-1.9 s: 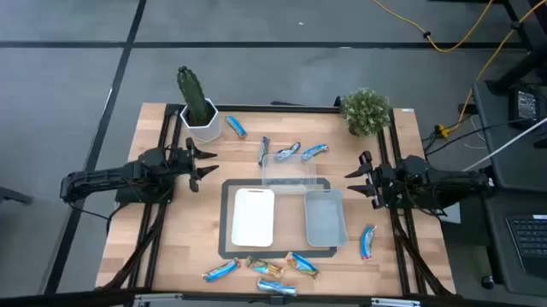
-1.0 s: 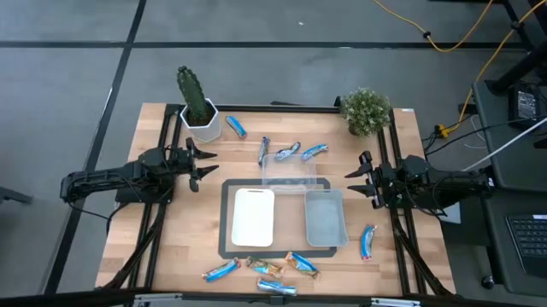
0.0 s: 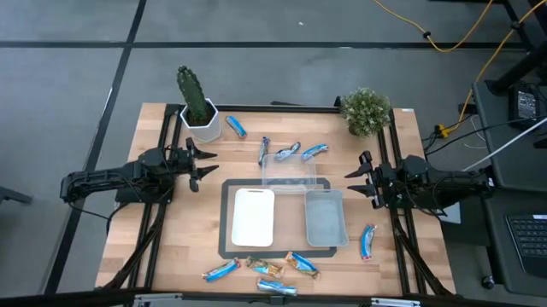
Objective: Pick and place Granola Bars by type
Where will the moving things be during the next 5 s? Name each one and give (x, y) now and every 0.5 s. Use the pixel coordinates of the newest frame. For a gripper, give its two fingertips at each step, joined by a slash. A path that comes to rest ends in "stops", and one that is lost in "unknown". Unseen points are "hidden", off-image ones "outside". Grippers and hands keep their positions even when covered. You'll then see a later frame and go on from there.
blue granola bar: (367, 242) (367, 242) (367, 242) (367, 242) (367, 242) (367, 242) (367, 242) (367, 242) (367, 242) (367, 242) (362, 225)
robot's right gripper: (347, 187)/(345, 177) (347, 187)/(345, 177) (346, 179)/(344, 170) (346, 179)/(344, 170) (347, 175)/(345, 167) (361, 178)/(359, 172) (355, 197)/(357, 196) (364, 229)/(370, 228) (357, 240)/(374, 237) (363, 236)/(376, 233) (365, 238)/(367, 237)

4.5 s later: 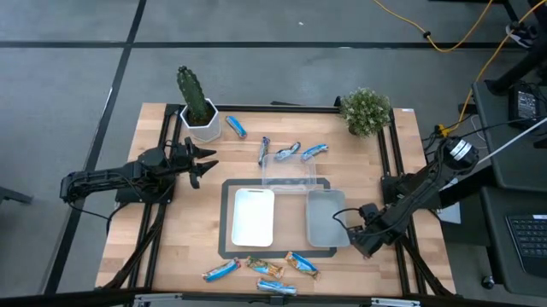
blue granola bar: (367, 242) (362, 225) (356, 207) (351, 189) (363, 172) (345, 199) (337, 210) (330, 215) stops
robot's left gripper: (217, 153)/(219, 161) (217, 153)/(219, 161) (217, 153)/(219, 161) (218, 153)/(219, 162) (218, 153)/(219, 161) (217, 152)/(219, 161) (217, 152)/(219, 161) (218, 153)/(219, 161) (212, 156)/(209, 165) (204, 160)/(196, 170) (220, 250)/(217, 256)
robot's right gripper: (363, 236)/(376, 233) (365, 238)/(367, 237) (374, 216)/(376, 216) (350, 183)/(351, 181) (359, 167)/(359, 165) (340, 198)/(341, 196) (333, 207)/(335, 205) (330, 212)/(337, 204) (318, 193)/(323, 183) (312, 182)/(315, 169) (316, 193)/(317, 179)

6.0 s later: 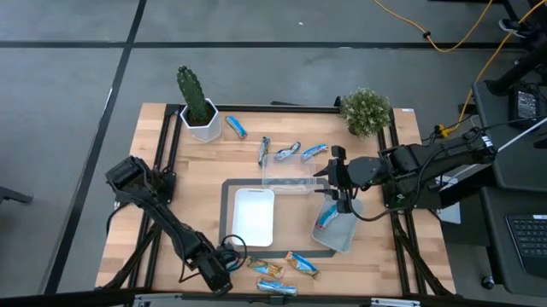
blue granola bar: (221, 270) (219, 266) (218, 262) hidden hidden (217, 222) (222, 183) (245, 154) (258, 150) (260, 149) (266, 150)
robot's left gripper: (220, 270)/(226, 283) (216, 260)/(222, 270) (215, 254)/(221, 264) (216, 254)/(221, 263) (216, 262)/(216, 262) (222, 231)/(222, 232) (224, 185)/(224, 186) (253, 147)/(253, 148) (269, 151)/(269, 152) (268, 145)/(268, 146) (276, 149)/(276, 150)
robot's right gripper: (315, 190)/(315, 177) (316, 193)/(315, 180) (315, 199)/(313, 186) (314, 199)/(313, 187) (314, 199)/(313, 187) (311, 196)/(310, 184) (298, 175)/(298, 162) (276, 150)/(277, 138) (263, 151)/(264, 133) (264, 159)/(262, 142) (264, 154)/(262, 140)

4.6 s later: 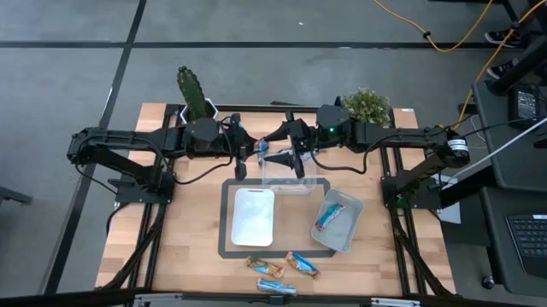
blue granola bar: (261, 148) (268, 151) (266, 150) (266, 153) (267, 155) (268, 154) (268, 153) (268, 153) (273, 153) (336, 175) (354, 198)
robot's left gripper: (269, 146)/(269, 147) (276, 147)/(276, 148) (275, 147)/(275, 148) (273, 153)/(273, 153) (273, 155)/(274, 155) (273, 156)/(273, 156) (274, 154)/(274, 154) (275, 155)/(275, 156) (252, 162)/(252, 171) (236, 160)/(237, 170) (239, 157)/(241, 166)
robot's right gripper: (264, 159)/(262, 141) (264, 155)/(263, 141) (264, 151)/(263, 144) (263, 154)/(262, 145) (263, 151)/(262, 144) (263, 155)/(262, 138) (265, 157)/(264, 141) (264, 149)/(264, 146) (271, 148)/(270, 146) (331, 170)/(331, 169) (347, 191)/(348, 190)

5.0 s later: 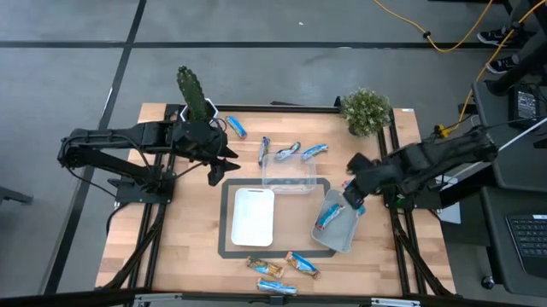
blue granola bar: (354, 198) (343, 209) hidden hidden (340, 199) (340, 198) (340, 197) (340, 197) (340, 197) hidden (340, 197)
gold and blue granola bar: (302, 264) (302, 264) (302, 264) (302, 264) (302, 264) (302, 264) (302, 264) hidden hidden (298, 187) (285, 153)
gray plastic container: (337, 220) (337, 220) (337, 220) (337, 217) (337, 212) stops
robot's left gripper: (239, 157)/(241, 166) (239, 156)/(241, 165) (239, 156)/(241, 166) (239, 156)/(241, 166) (235, 160)/(236, 170) (233, 162)/(234, 172) (233, 162)/(234, 172) (233, 162)/(234, 172) (234, 169)/(233, 179) (242, 165)/(239, 177) (242, 166)/(238, 178)
robot's right gripper: (347, 191)/(348, 190) (338, 204)/(342, 201) (330, 222)/(338, 210) (330, 275)/(325, 261) (312, 287)/(311, 271) (303, 277)/(306, 261) (305, 268)/(306, 260) (303, 271)/(303, 268) (310, 249)/(310, 249) (303, 188)/(303, 188) (286, 156)/(286, 156)

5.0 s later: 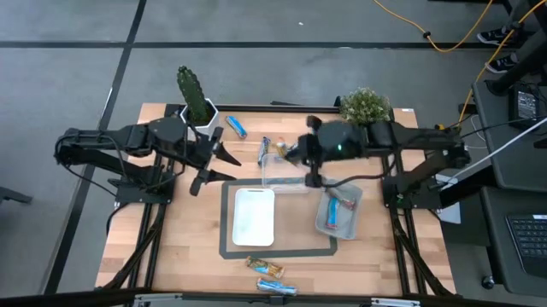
gold and blue granola bar: (285, 153) (269, 154) (269, 148) (269, 143) (263, 150) (252, 174) (249, 200) (254, 214) (257, 225) stops
robot's left gripper: (242, 166)/(238, 178) (255, 143)/(255, 156) (271, 137)/(271, 154) (271, 138)/(271, 141) (270, 138)/(270, 140) (255, 176)/(255, 178) (252, 191)/(252, 193) (258, 209)/(259, 216) (258, 228)/(256, 239) (237, 253)/(234, 262) (240, 268)/(234, 275)
robot's right gripper: (286, 156)/(286, 156) (271, 158)/(271, 158) (271, 149)/(271, 149) (270, 148)/(270, 148) (280, 151)/(277, 135) (315, 142)/(316, 125) (314, 153)/(314, 140) (316, 151)/(314, 139) (316, 155)/(315, 144) (316, 163)/(314, 152) (315, 166)/(315, 156)

